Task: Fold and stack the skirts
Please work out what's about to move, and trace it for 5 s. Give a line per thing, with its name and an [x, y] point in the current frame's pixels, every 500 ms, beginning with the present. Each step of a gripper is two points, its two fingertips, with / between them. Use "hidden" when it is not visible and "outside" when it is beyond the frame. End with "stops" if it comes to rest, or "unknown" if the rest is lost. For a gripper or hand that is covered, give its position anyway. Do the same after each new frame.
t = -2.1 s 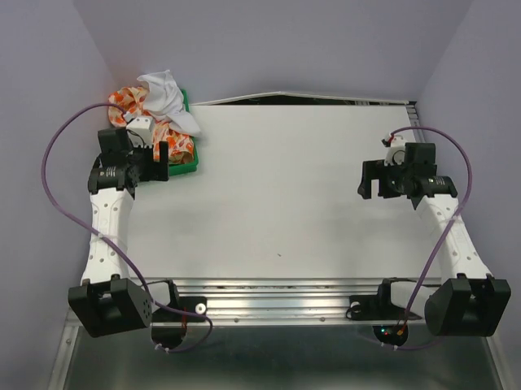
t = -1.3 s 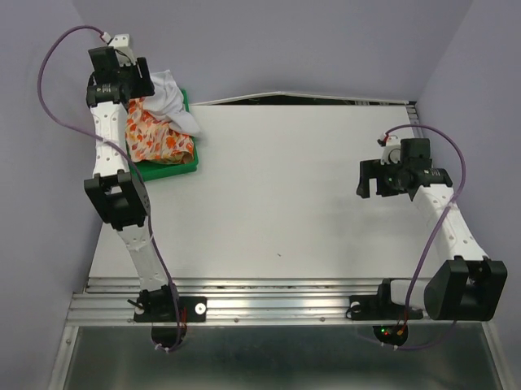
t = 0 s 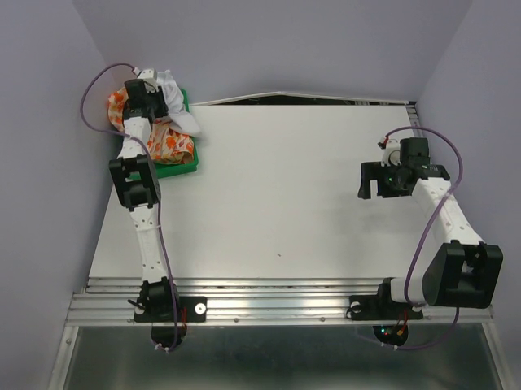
white skirt: [168, 103] [181, 93] [204, 75] [281, 149] [297, 204] [302, 209] [304, 210] [304, 210] [299, 193] [290, 165] [284, 151]
robot's left gripper: [160, 109]/[166, 108] [161, 93]/[161, 93] [209, 22]/[209, 22] [266, 104]/[266, 104] [304, 176]/[304, 176] [303, 165]/[314, 183] [231, 166]/[246, 175] [241, 184]/[254, 186] [259, 189]/[265, 189] [254, 160]/[254, 160] [227, 122]/[227, 122]
robot's right gripper: [360, 195]/[385, 193] [360, 195]/[386, 193] [359, 184]/[384, 183] [359, 183]/[384, 183] [359, 183]/[383, 183] [351, 187]/[372, 185] [323, 194]/[338, 192] [316, 198]/[326, 196] [323, 190]/[323, 190] [336, 165]/[336, 165] [356, 119]/[356, 119]

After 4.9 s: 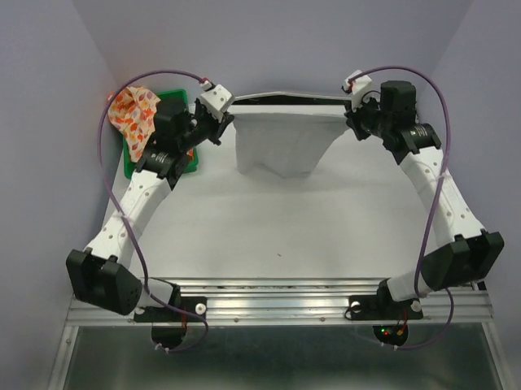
white skirt: [283, 142] [287, 185] [288, 210] [288, 210] [291, 207] [291, 201] [287, 192] [278, 162] [282, 180] [287, 199] [290, 206]
robot's left gripper: [231, 116]/[231, 116] [242, 214]/[242, 214] [249, 232]/[250, 249] [262, 255]/[259, 266] [260, 257]/[260, 257] [249, 227]/[249, 227] [233, 193]/[233, 193] [225, 137]/[225, 137] [218, 177]/[218, 177] [244, 178]/[244, 178] [245, 149]/[253, 154]
robot's right gripper: [353, 121]/[353, 121] [339, 205]/[339, 205] [336, 240]/[336, 238] [338, 244]/[338, 241] [341, 243]/[342, 241] [348, 241]/[348, 240] [342, 211]/[342, 210] [351, 137]/[351, 136] [370, 165]/[370, 164] [344, 190]/[344, 189] [330, 161]/[345, 146]

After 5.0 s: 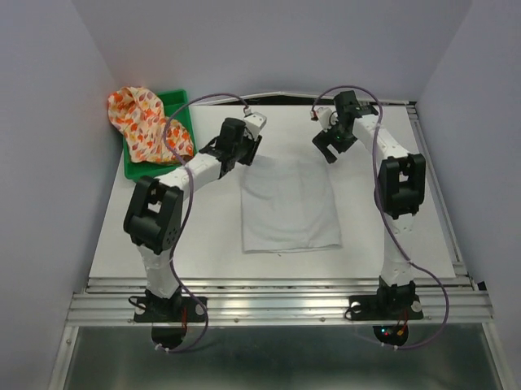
robot's left gripper: [245, 149]/[253, 153] [237, 142]/[249, 151] [254, 211]/[258, 216] [252, 197]/[256, 201] [247, 158]/[257, 166] [246, 188]/[254, 193] [253, 174]/[259, 177] [241, 161]/[251, 173] [240, 224]/[243, 241] [246, 220]/[247, 238] [250, 236]/[249, 245]
robot's right gripper: [330, 161]/[345, 145] [345, 163]/[359, 155] [329, 220]/[335, 216] [322, 247]/[326, 244] [314, 187]/[320, 184] [331, 192]/[336, 190] [333, 223]/[338, 221] [337, 192]/[343, 187] [348, 240]/[350, 228] [344, 243]/[343, 232] [343, 238]/[343, 238]

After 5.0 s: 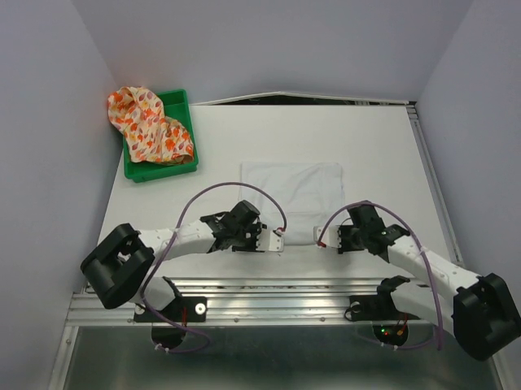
white skirt: [292, 203] [289, 206] [284, 210] [282, 205] [282, 200] [282, 199] [282, 199] [283, 199] [280, 196] [273, 190] [273, 190]
robot's left gripper: [250, 235]/[250, 243] [245, 240]/[245, 240] [243, 230]/[243, 230] [235, 201]/[235, 201] [236, 188]/[236, 188] [233, 172]/[239, 183] [229, 181]/[237, 189] [237, 207]/[240, 210] [249, 148]/[256, 153] [242, 148]/[253, 154] [256, 190]/[264, 194]
robot's right gripper: [343, 237]/[343, 237] [344, 235]/[344, 235] [346, 223]/[346, 223] [338, 205]/[338, 205] [335, 186]/[335, 186] [332, 185]/[334, 172] [322, 158]/[328, 150] [323, 188]/[325, 186] [314, 224]/[317, 223] [301, 209]/[305, 209] [300, 229]/[302, 230]

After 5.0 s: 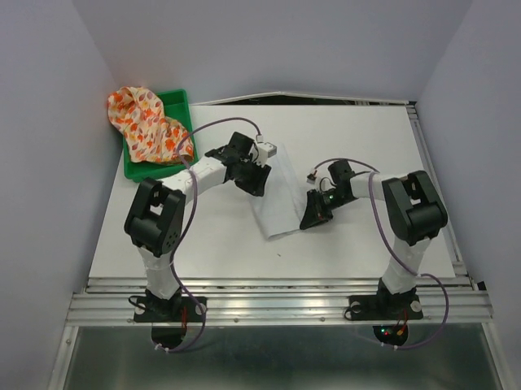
robot's left gripper: [255, 189]/[263, 194] [255, 176]/[262, 181] [253, 166]/[261, 173] [256, 201]/[263, 206] [245, 176]/[253, 181] [266, 189]/[273, 195] [268, 210]/[275, 217] [262, 211]/[266, 214] [262, 212]/[267, 217] [263, 214]/[263, 214] [267, 211]/[267, 211]
robot's right gripper: [300, 228]/[302, 228] [277, 248]/[280, 248] [291, 207]/[294, 208] [291, 222]/[292, 222] [273, 221]/[275, 222] [281, 222]/[282, 223] [279, 222]/[280, 224] stops

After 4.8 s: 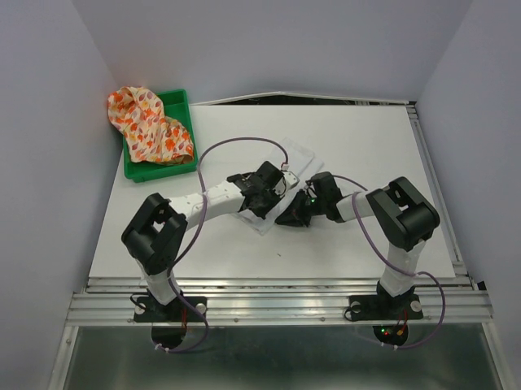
white skirt: [278, 186] [276, 188] [275, 191] [276, 193] [276, 193] [276, 193] [276, 193] [277, 192] [276, 193] [274, 195] [276, 197]
robot's left gripper: [264, 212]/[264, 212] [271, 215]/[271, 215] [274, 229]/[274, 229] [274, 230]/[274, 230] [274, 230]/[274, 230] [274, 230]/[274, 230] [274, 230]/[274, 230] [274, 230]/[274, 230] [274, 229]/[274, 229] [267, 226]/[267, 226] [274, 231]/[274, 231]
robot's right gripper: [276, 220]/[277, 222] [275, 220]/[277, 222] [278, 221]/[280, 223] [315, 184]/[317, 186] [313, 156]/[318, 160] [314, 160]/[320, 164] [317, 162]/[317, 163] [317, 157]/[317, 157] [316, 168]/[316, 168] stops

